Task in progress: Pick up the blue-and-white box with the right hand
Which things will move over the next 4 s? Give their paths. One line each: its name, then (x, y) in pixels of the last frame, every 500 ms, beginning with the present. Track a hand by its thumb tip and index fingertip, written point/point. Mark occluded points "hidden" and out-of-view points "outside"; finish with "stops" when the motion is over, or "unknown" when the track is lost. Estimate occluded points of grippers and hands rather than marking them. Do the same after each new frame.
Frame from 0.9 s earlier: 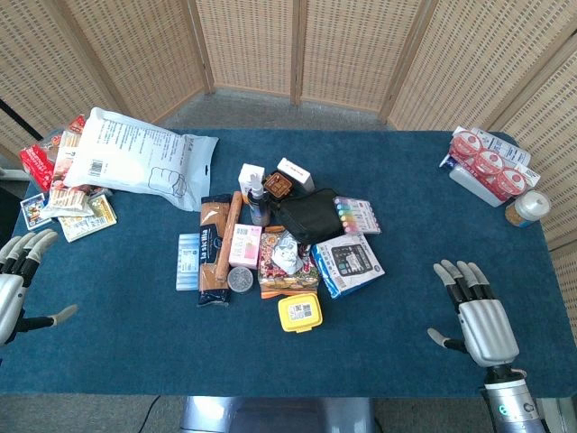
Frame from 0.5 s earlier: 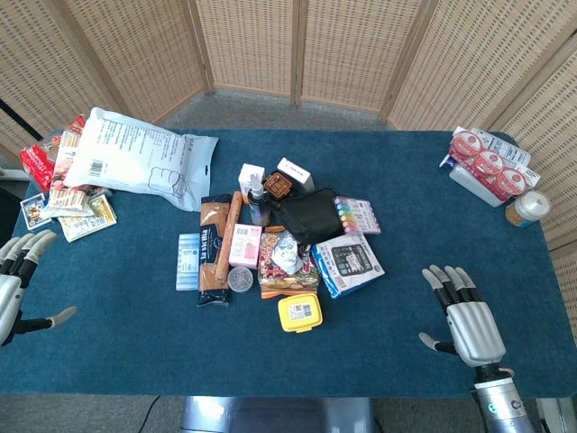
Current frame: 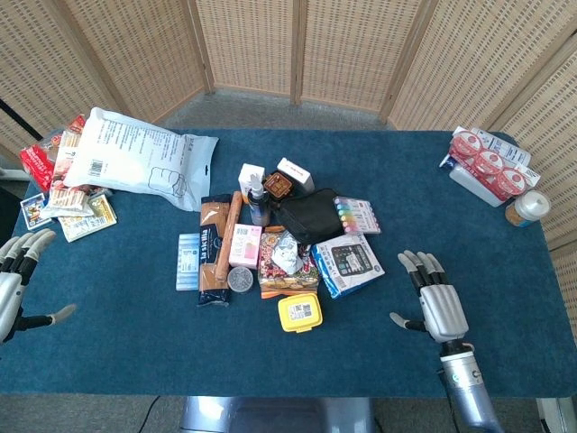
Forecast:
blue-and-white box: (348, 265) (348, 265) (348, 265) (348, 265) (347, 264) (349, 259) (369, 256) (380, 243) (371, 219)
pack of coloured markers: (357, 216) (357, 216) (357, 216) (357, 216) (357, 215) (360, 216) (369, 225) (368, 235) (368, 235)
left robot hand: (76, 306)/(56, 233) (79, 306)/(60, 235) (81, 305)/(62, 235) (83, 305)/(65, 235) stops
right robot hand: (390, 314)/(398, 254) (360, 311)/(367, 253) (348, 303)/(356, 246) (342, 299)/(353, 242) (341, 295)/(350, 242) (344, 287)/(351, 262) (359, 276)/(374, 255) (360, 262)/(376, 240) (347, 246)/(364, 222)

